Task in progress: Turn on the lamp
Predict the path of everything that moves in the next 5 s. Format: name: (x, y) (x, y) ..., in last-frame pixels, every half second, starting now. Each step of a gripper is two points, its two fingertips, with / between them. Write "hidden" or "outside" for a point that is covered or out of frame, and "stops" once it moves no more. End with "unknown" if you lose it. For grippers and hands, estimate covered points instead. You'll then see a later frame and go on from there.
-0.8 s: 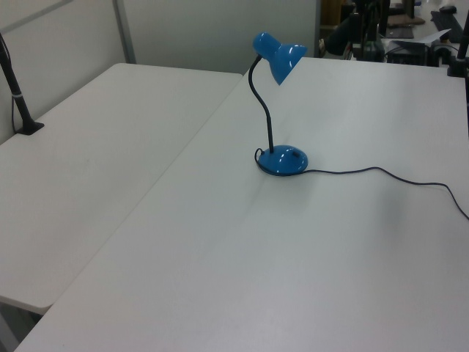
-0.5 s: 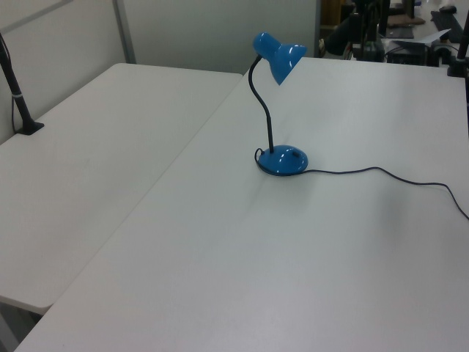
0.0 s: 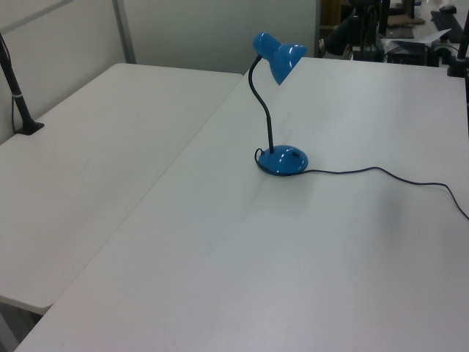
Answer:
gripper: (371, 44)/(359, 59) (363, 59)/(362, 60) (346, 92)/(346, 92) (339, 127)/(339, 127) (315, 148)/(315, 148) (299, 148)/(299, 148) (295, 150)/(295, 150) (295, 151)/(294, 151) (293, 152)/(293, 152) (312, 150)/(312, 151) (344, 121)/(343, 124)

